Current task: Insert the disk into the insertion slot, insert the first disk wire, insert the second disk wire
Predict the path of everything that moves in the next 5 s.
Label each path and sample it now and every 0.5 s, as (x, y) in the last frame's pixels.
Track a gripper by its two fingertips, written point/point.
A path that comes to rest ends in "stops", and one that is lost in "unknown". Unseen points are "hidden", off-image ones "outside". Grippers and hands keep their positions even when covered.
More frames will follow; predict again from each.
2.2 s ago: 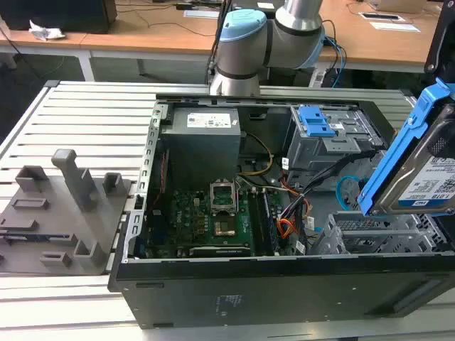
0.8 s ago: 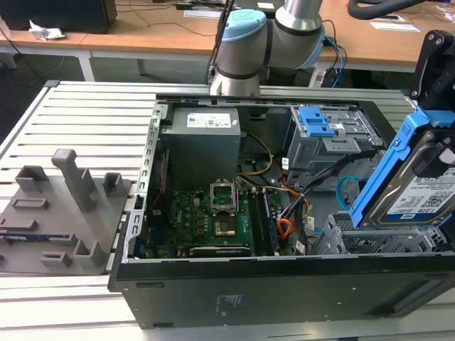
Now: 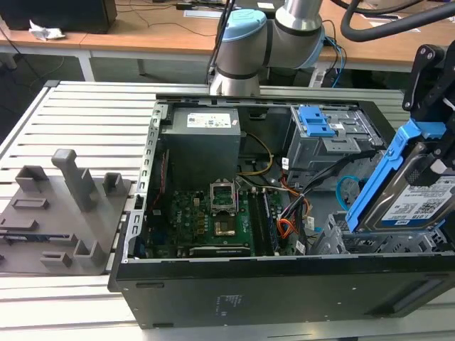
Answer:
hard disk in blue caddy: (418, 182) (413, 186) (409, 184) (402, 178) (398, 183) (392, 190) (386, 197) (381, 204) (378, 208) stops
gripper: (404, 160)/(417, 180) (400, 165)/(413, 184) (396, 164)/(408, 183) (390, 158)/(402, 176) (386, 161)/(397, 179) (383, 166)/(393, 184) (377, 176)/(387, 193) (372, 183)/(381, 200) (367, 190)/(376, 207) stops

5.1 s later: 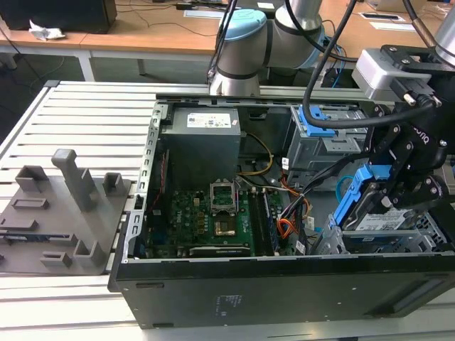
hard disk in blue caddy: (377, 210) (369, 227) (360, 245) stops
gripper: (366, 191)/(375, 208) (366, 191)/(375, 208) (365, 189)/(377, 211) (368, 195)/(373, 205) (370, 200)/(371, 200) (373, 199)/(373, 200) (380, 199)/(380, 199) (378, 203)/(378, 204) (378, 209)/(378, 209) stops

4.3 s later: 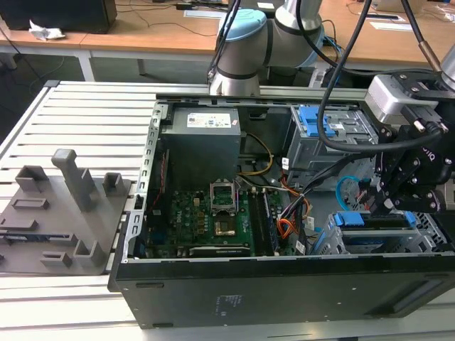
gripper: (378, 209)/(378, 209) (378, 209)/(378, 209) (378, 209)/(378, 209) (375, 202)/(382, 215) (382, 201)/(388, 214) (380, 199)/(387, 211) (381, 198)/(388, 211) (384, 194)/(391, 207) (383, 192)/(390, 204) (381, 188)/(387, 200) (379, 185)/(386, 197)

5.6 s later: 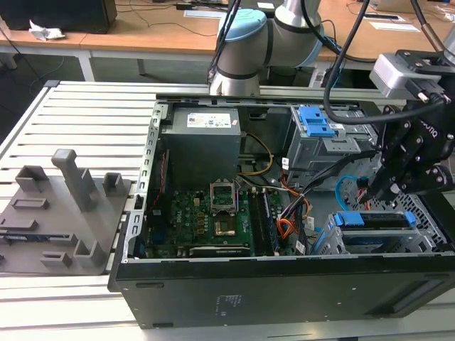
gripper: (378, 184)/(385, 196) (377, 186)/(383, 198) (376, 188)/(382, 200) (374, 190)/(381, 201) (377, 184)/(384, 196) (374, 180)/(381, 191) (373, 182)/(379, 193) (373, 182)/(379, 193) (372, 180)/(378, 191) stops

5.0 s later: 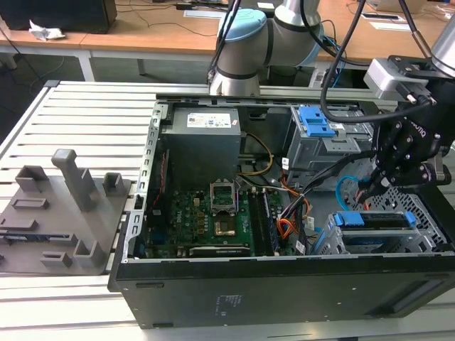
red and orange power cable with black connector: (364, 197) (366, 196) (368, 195) (369, 195) (370, 196) (374, 199) (376, 202) (378, 205) stops
gripper: (373, 185)/(376, 190) (373, 186)/(375, 190) (380, 186)/(382, 189) (381, 186)/(383, 189) (382, 187)/(384, 191) (384, 191)/(386, 195) (389, 199)/(391, 203) (392, 205)/(394, 209) stops

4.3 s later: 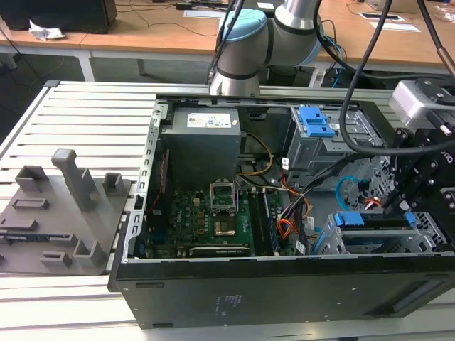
gripper: (390, 206)/(393, 210) (390, 206)/(392, 210) (389, 207)/(391, 211) (388, 207)/(390, 211) (388, 207)/(390, 211) (388, 206)/(390, 210) (387, 207)/(389, 211) (387, 208)/(389, 212) (386, 210)/(389, 214) (385, 210)/(387, 214) (394, 196)/(399, 204)

